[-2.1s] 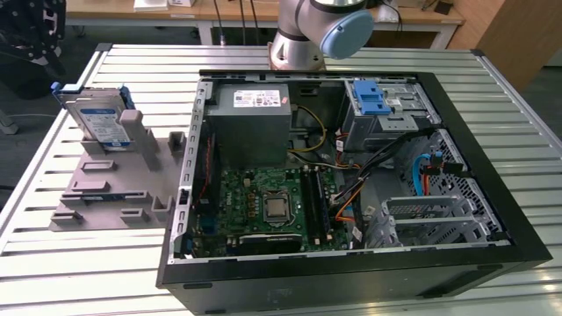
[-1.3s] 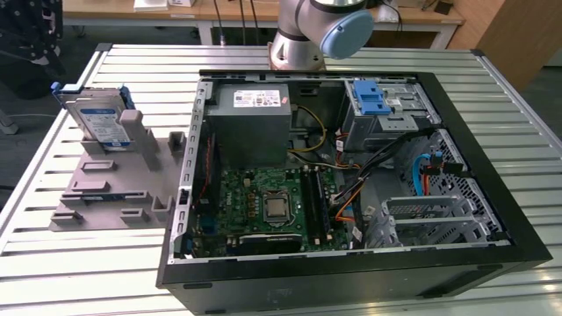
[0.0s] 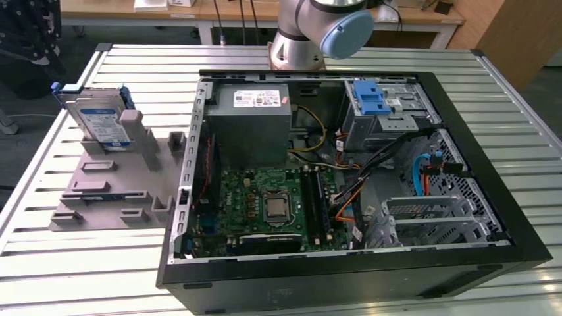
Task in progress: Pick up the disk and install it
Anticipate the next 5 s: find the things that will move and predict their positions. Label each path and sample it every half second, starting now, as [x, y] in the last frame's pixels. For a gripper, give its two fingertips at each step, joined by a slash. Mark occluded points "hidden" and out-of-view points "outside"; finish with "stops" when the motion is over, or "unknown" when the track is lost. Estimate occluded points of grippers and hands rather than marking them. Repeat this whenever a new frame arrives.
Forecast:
black two-finger gripper: [60, 78]/[68, 56] [59, 79]/[67, 57] [58, 81]/[67, 58] [56, 85]/[69, 61] [56, 93]/[73, 66] [58, 98]/[75, 70] [60, 101]/[77, 74] [61, 102]/[78, 76] [62, 103]/[78, 77] stops

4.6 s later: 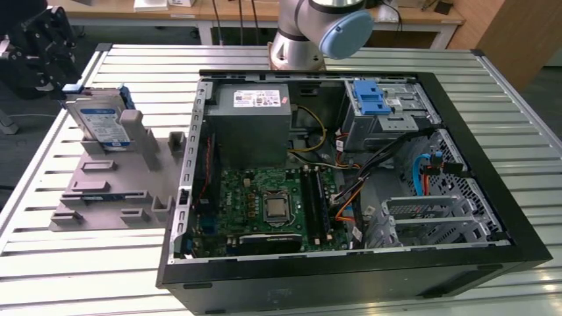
black two-finger gripper: [63, 104]/[79, 79] [64, 104]/[80, 80] [65, 105]/[80, 81] [66, 105]/[81, 82] [66, 106]/[81, 83] [68, 107]/[82, 84] [69, 108]/[83, 86] [70, 109]/[84, 87] [72, 111]/[85, 89] stops

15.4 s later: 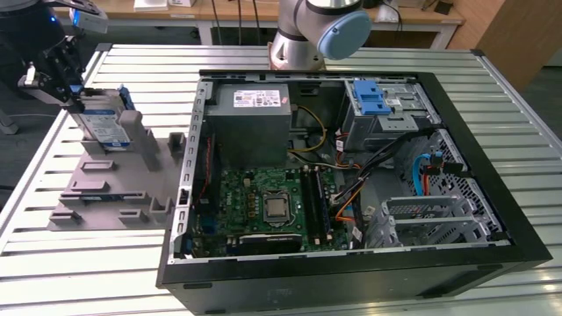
black two-finger gripper: [81, 112]/[90, 97] [80, 112]/[89, 96] [80, 111]/[89, 95] [79, 110]/[88, 95] [78, 110]/[88, 94] [78, 109]/[87, 93] [77, 107]/[87, 92] [76, 106]/[85, 90] [75, 104]/[84, 88] stops

